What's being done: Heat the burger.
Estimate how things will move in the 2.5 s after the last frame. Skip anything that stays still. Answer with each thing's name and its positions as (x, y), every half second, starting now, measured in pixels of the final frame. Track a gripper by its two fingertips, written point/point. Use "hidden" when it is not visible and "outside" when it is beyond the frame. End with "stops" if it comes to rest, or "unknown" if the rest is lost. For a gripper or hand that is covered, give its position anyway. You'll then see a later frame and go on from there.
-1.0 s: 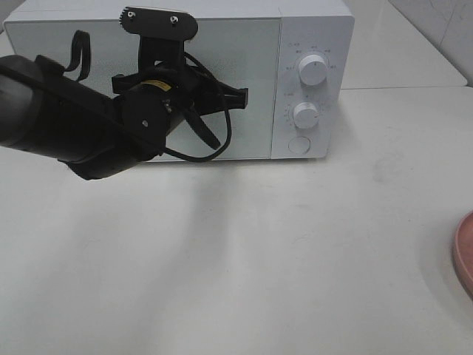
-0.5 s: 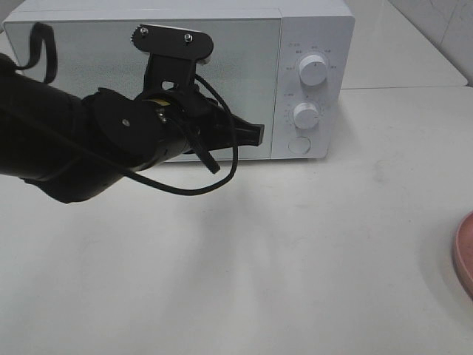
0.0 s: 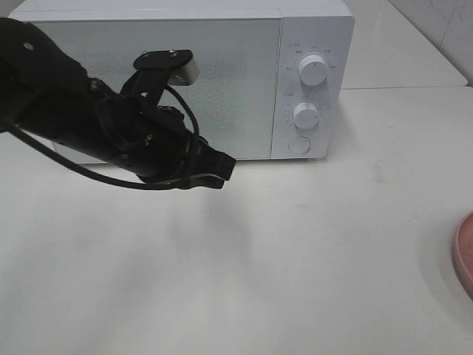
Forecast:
black robot gripper: (225, 177)/(167, 176) (118, 192)/(52, 200) outside outside outside outside

